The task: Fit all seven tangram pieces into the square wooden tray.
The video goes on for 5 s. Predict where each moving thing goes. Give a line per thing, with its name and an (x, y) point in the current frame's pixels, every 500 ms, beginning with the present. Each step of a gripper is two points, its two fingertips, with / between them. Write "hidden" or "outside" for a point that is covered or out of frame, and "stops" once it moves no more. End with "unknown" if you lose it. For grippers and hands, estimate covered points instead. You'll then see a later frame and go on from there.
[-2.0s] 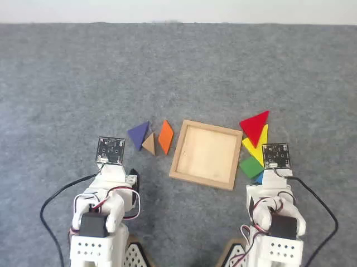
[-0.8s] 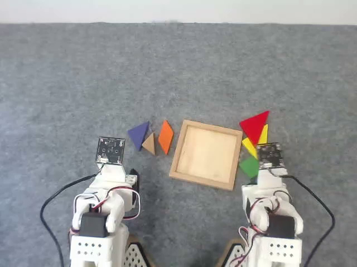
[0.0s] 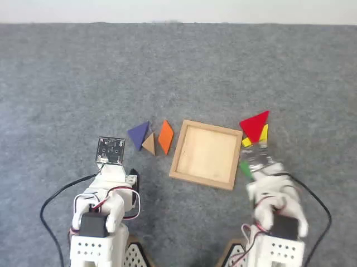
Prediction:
red large triangle: (254, 127) (254, 127) (254, 127) (254, 127) (254, 127) (258, 122) (262, 115) (264, 111) (264, 110) (272, 115) (287, 123)
right gripper: (259, 169)/(266, 167) (265, 130)/(275, 128) (247, 119)/(266, 117) (236, 123)/(261, 120) (234, 126)/(262, 123) (241, 119)/(266, 117) (250, 110)/(272, 109) (255, 105)/(274, 108) (256, 103)/(273, 112) (261, 109)/(280, 117) (267, 119)/(292, 123)

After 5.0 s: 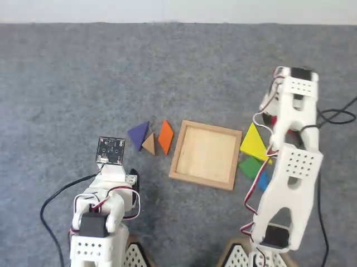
red large triangle: (287, 123) (295, 124) stops
right gripper: (267, 119)/(292, 123) (279, 121)/(301, 117) (275, 128)/(299, 116) (272, 129)/(298, 115) (271, 125)/(297, 115) (272, 124)/(297, 115) (275, 122)/(299, 113) (271, 121)/(295, 112) (268, 123)/(293, 113) (270, 123)/(296, 114) (272, 123)/(297, 115)

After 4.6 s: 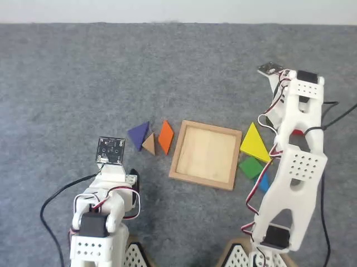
red large triangle: (296, 125) (297, 124) (299, 126) (294, 127) (258, 136) (257, 138) (259, 139) (259, 139) (254, 137) (247, 134) (240, 132)
green square: (251, 167) (251, 167) (251, 167) (251, 167) (251, 167) (256, 172) stops
blue small triangle: (263, 181) (263, 181) (263, 181) (263, 181) (263, 181) hidden hidden (271, 190) stops
right gripper: (271, 123)/(297, 115) (272, 124)/(297, 115) (273, 124)/(299, 115) (269, 126)/(293, 115) (232, 142)/(252, 127) (207, 148)/(226, 133) (236, 141)/(254, 128) (266, 140)/(284, 134) (275, 135)/(291, 133) (270, 127)/(285, 124) (265, 119)/(278, 115)

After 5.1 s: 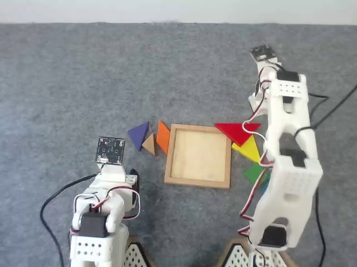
red large triangle: (238, 131) (238, 133) (235, 139) (233, 143) (227, 146) (222, 150) (216, 154) (214, 155) (213, 157) (213, 158) (206, 153)
right gripper: (264, 117)/(277, 113) (248, 125)/(261, 118) (234, 128)/(246, 122) (231, 128)/(242, 122) (226, 133)/(236, 128) (221, 139)/(230, 133) (216, 144)/(225, 139) (218, 151)/(226, 145) (226, 167)/(233, 161) (230, 168)/(236, 163) (218, 164)/(225, 158)

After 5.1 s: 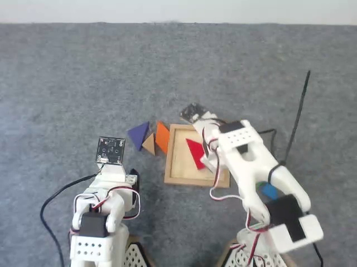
red large triangle: (205, 151) (197, 137) (194, 132) (199, 133) (208, 134) stops
yellow large triangle: hidden (246, 147) (246, 147) (252, 148) (261, 150) (261, 147) (262, 146) (263, 146) (262, 145) (261, 144) (261, 141)
square wooden tray: (198, 156) (196, 151) (195, 149) (201, 150) (211, 151) stops
right gripper: (215, 163)/(222, 157) (209, 147)/(216, 142) (215, 139)/(222, 133) (226, 143)/(234, 139) (239, 141)/(249, 137) (247, 142)/(264, 138) (250, 145)/(271, 141) (249, 146)/(271, 143) (249, 145)/(271, 144) (246, 140)/(268, 141) (245, 137)/(267, 139)

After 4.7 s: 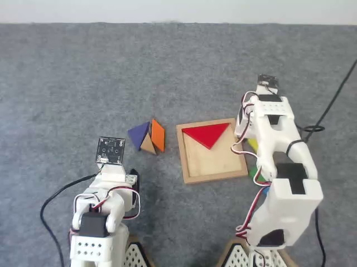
yellow large triangle: (260, 143) (261, 139) (263, 136) (264, 135) (266, 133) (238, 134) (216, 141) (212, 149) (215, 149) (230, 144) (230, 146)
right gripper: (245, 137)/(267, 140) (245, 136)/(267, 138) (246, 135)/(268, 137) (248, 132)/(271, 134) (251, 130)/(274, 131) (223, 136)/(243, 130) (201, 149)/(220, 137) (199, 160)/(218, 146) (202, 159)/(220, 146) (215, 146)/(234, 141) (224, 141)/(243, 137)

